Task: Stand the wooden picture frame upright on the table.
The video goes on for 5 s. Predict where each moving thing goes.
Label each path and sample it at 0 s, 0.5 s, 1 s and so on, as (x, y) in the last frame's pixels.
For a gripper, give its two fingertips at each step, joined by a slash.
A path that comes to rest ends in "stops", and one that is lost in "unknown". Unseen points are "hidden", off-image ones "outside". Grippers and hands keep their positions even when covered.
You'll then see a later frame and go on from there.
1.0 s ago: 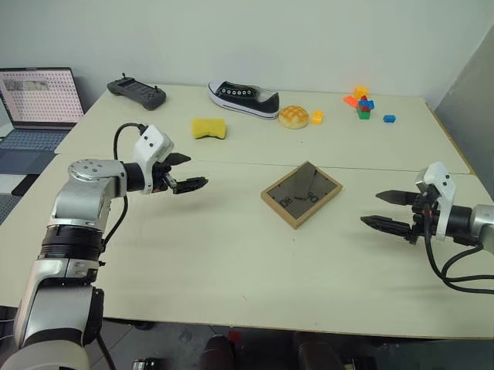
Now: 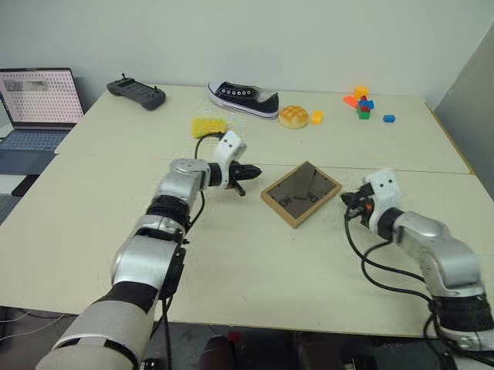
wooden picture frame: (302, 193) (292, 196) (278, 208) (264, 227) (262, 227) (255, 226) (251, 222) (262, 203) (265, 182) (269, 183) (273, 185)
left gripper: (261, 170)/(259, 173) (261, 188)/(260, 190) (250, 211)/(249, 213) (229, 236)/(227, 238) (232, 234)/(229, 237) (248, 238)/(245, 244) (255, 239)/(253, 247) (257, 224)/(254, 229) (259, 206)/(256, 212) (261, 206)/(258, 211) (263, 205)/(259, 211)
right gripper: (340, 195)/(342, 198) (323, 197)/(323, 201) (305, 206)/(304, 210) (297, 223)/(297, 225) (302, 222)/(302, 224) (286, 228)/(287, 230) (282, 219)/(282, 222) (294, 171)/(289, 178) (275, 156)/(260, 174) (290, 152)/(277, 176) (306, 148)/(294, 179)

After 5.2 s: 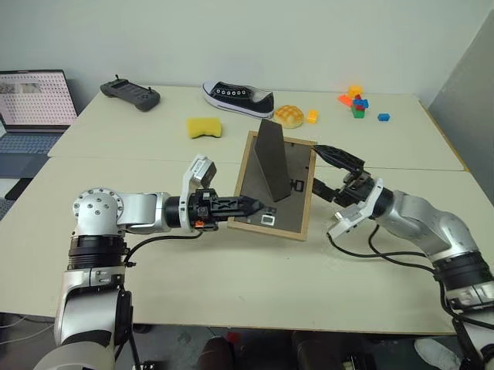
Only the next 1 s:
left gripper: (264, 205)/(260, 210) (263, 201)/(258, 209) (244, 177)/(238, 190)
right gripper: (312, 146)/(301, 180) (301, 156)/(300, 182) (297, 160)/(300, 180)

